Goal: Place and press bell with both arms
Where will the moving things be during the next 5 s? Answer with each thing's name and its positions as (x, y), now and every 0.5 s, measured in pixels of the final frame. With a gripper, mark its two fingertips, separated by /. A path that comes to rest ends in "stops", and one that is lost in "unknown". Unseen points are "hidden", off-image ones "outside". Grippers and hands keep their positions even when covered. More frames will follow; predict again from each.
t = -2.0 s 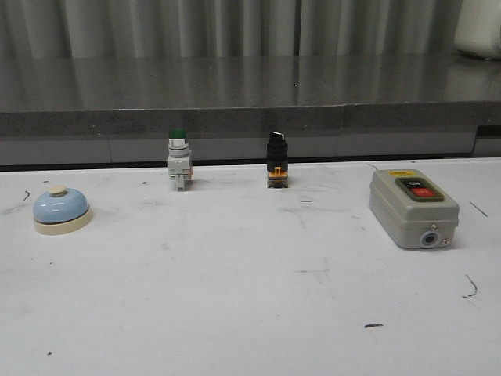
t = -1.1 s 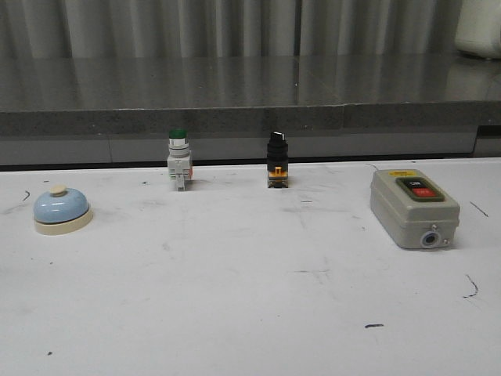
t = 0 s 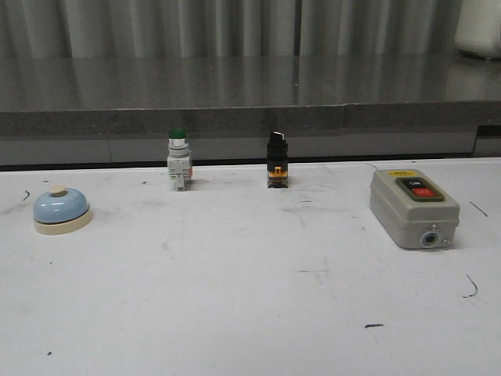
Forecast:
blue bell with cream base: (62, 211) (62, 211) (62, 211) (62, 211) (62, 211) (62, 211) (62, 211) (129, 185) (206, 210) (244, 225) (245, 227)
robot's left gripper: outside outside outside outside outside/(52, 169) (37, 206)/(83, 212) (52, 210)/(88, 215) (124, 183)/(160, 193) (223, 218)/(258, 234) (236, 209)/(276, 226) (199, 140)/(245, 151)

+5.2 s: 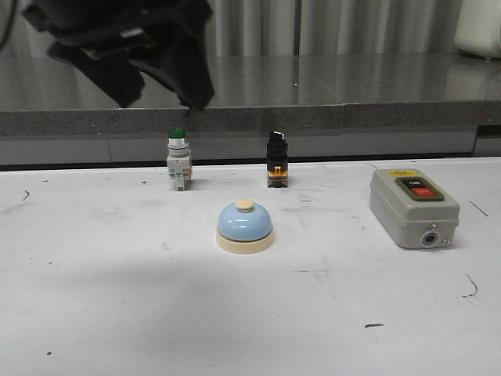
robot's left gripper: (130, 95)/(181, 102) outside outside outside outside outside outside outside outside outside outside
robot's right gripper: outside outside outside outside (294, 83)/(294, 83) (241, 185)/(241, 185) (248, 74)/(248, 74) (411, 18)/(411, 18) outside outside outside

